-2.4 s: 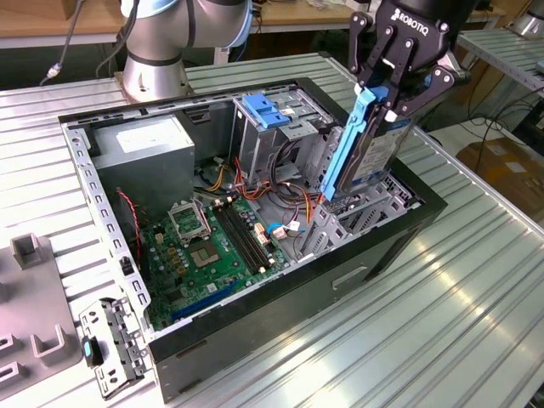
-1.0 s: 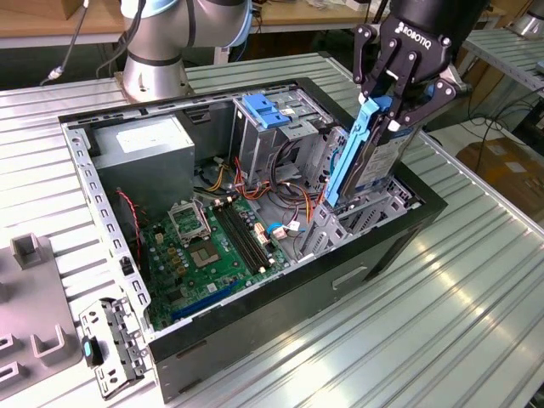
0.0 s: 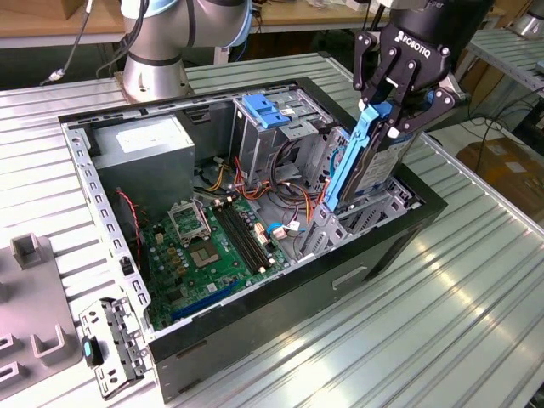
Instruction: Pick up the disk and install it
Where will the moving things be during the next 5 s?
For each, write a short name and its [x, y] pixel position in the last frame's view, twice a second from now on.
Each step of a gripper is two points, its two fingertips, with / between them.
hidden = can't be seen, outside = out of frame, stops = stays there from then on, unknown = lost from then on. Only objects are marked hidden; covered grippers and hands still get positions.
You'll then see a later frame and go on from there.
hard disk in blue caddy: [372, 156] [370, 159] [368, 163] [366, 167] [363, 171] [359, 177] [357, 182] [354, 187] [352, 192] stops
gripper: [365, 133]/[380, 147] [363, 136]/[378, 150] [361, 139]/[376, 154] [360, 142]/[375, 157] [358, 147]/[372, 161] [354, 154]/[368, 168] [351, 160]/[365, 174] [348, 167]/[361, 181] [345, 172]/[358, 186] stops

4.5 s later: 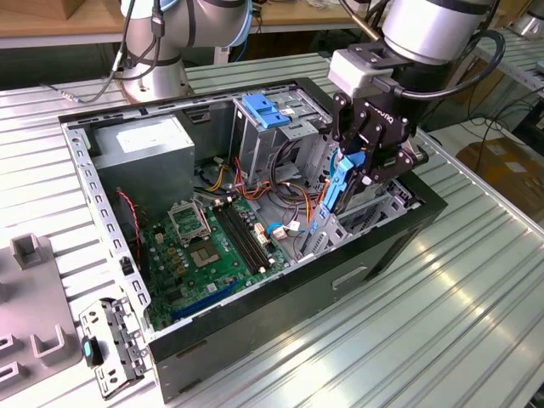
hard disk in blue caddy: [350, 195] [350, 195] [349, 197] [348, 201] [345, 207] [343, 213] [341, 219] stops
gripper: [344, 174]/[357, 188] [344, 174]/[357, 188] [344, 175]/[356, 189] [342, 179]/[354, 193] [341, 180]/[353, 194] [340, 178]/[355, 196] [342, 182]/[352, 194] [347, 188]/[347, 188] stops

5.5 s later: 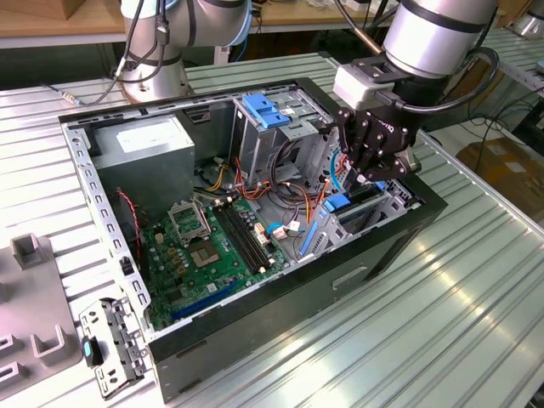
gripper: [352, 186]/[352, 186] [364, 180]/[364, 181] [366, 179]/[366, 179] [367, 175]/[367, 176] [370, 171]/[371, 171] [372, 166]/[373, 166] [373, 163]/[373, 163] [374, 161]/[374, 161] [374, 161]/[375, 161] [375, 157]/[375, 157] [376, 154]/[376, 155]

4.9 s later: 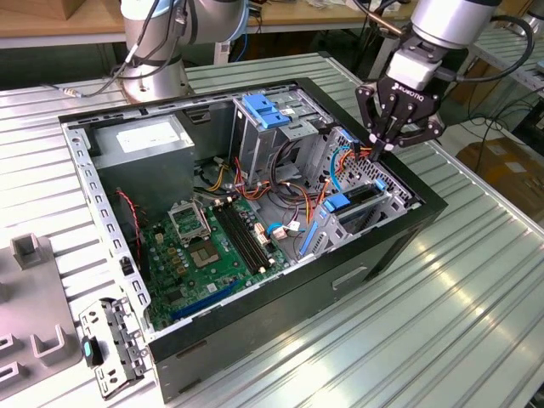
gripper: [375, 155]/[376, 155] [378, 152]/[378, 152] [380, 149]/[380, 149] [380, 148]/[381, 148] [380, 148]/[381, 149] [381, 149]/[382, 149] [384, 150]/[385, 150] [386, 150]/[386, 150] [387, 149]/[388, 149] [388, 148]/[389, 148] [387, 144]/[387, 144]

